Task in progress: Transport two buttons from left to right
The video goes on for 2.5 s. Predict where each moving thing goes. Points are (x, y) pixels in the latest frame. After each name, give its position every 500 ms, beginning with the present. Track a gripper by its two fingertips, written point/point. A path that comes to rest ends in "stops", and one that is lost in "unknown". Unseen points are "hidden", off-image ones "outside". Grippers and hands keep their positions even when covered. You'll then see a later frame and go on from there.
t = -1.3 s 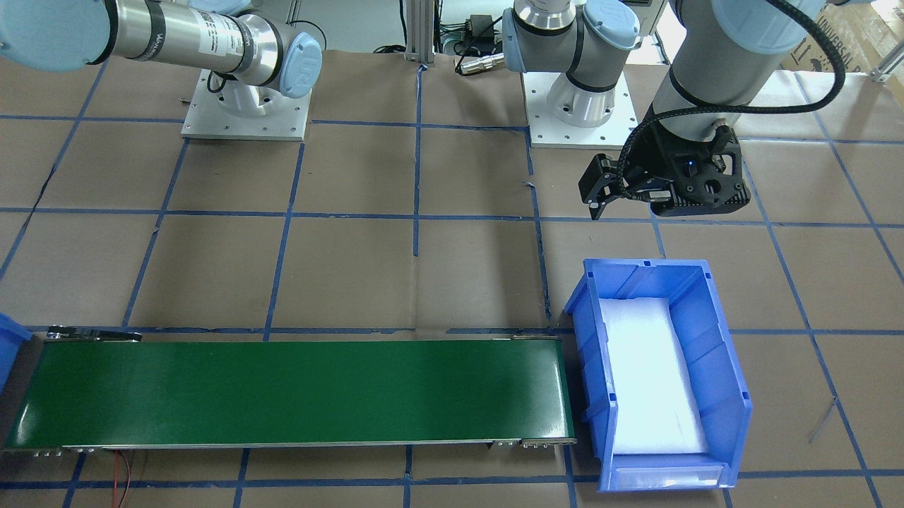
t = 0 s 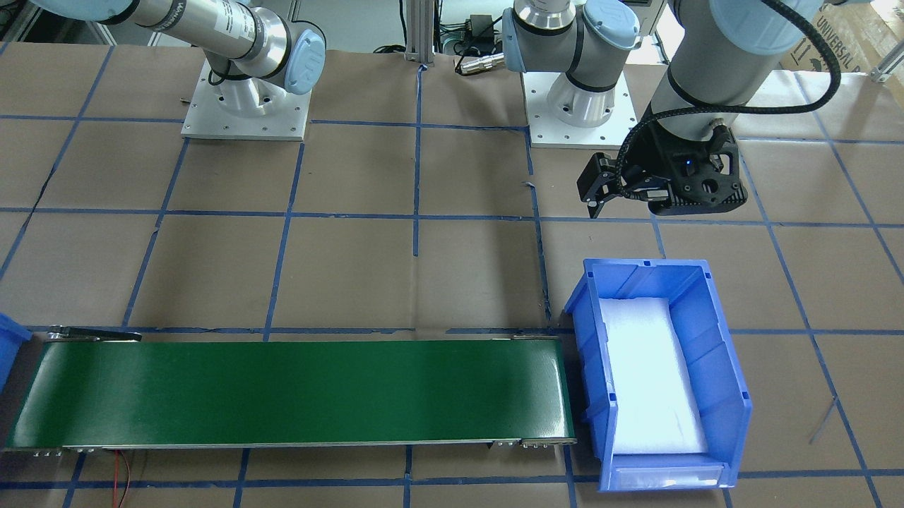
robot's right gripper: outside outside (117, 307)/(58, 313) (199, 212)/(124, 222) (234, 190)/(159, 202) (242, 190)/(166, 195)

